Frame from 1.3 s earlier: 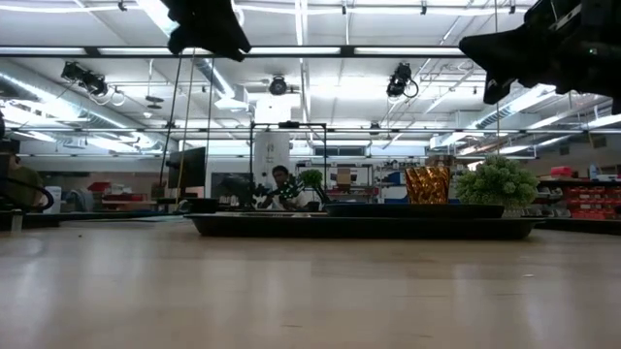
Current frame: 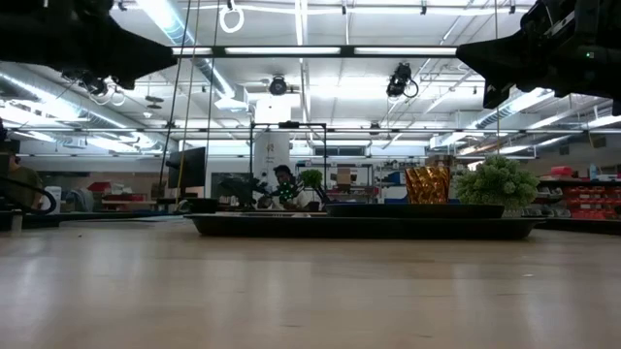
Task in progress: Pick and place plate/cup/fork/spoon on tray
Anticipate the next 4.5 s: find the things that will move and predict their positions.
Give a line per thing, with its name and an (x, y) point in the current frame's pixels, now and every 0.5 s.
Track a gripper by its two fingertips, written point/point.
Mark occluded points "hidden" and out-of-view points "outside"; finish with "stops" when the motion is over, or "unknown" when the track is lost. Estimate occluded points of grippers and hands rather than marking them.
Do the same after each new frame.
robot's left gripper: (178, 61)/(174, 55) (155, 62)/(148, 54) (146, 59)/(135, 50) (142, 58)/(128, 49) (138, 63)/(122, 54) stops
robot's right gripper: (457, 52)/(456, 54) (457, 52)/(456, 54) (455, 103)/(454, 104) (462, 135)/(460, 136) stops

